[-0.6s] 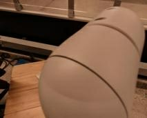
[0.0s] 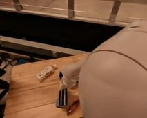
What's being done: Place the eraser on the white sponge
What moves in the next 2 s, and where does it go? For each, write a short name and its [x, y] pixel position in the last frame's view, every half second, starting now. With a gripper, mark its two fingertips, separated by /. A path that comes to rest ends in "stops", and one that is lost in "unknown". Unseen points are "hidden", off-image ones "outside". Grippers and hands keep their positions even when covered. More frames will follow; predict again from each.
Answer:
robot's right gripper: [64, 88]/[65, 88] [60, 89]/[61, 89] [57, 89]/[61, 88] [53, 89]/[66, 88] [52, 89]/[67, 87]

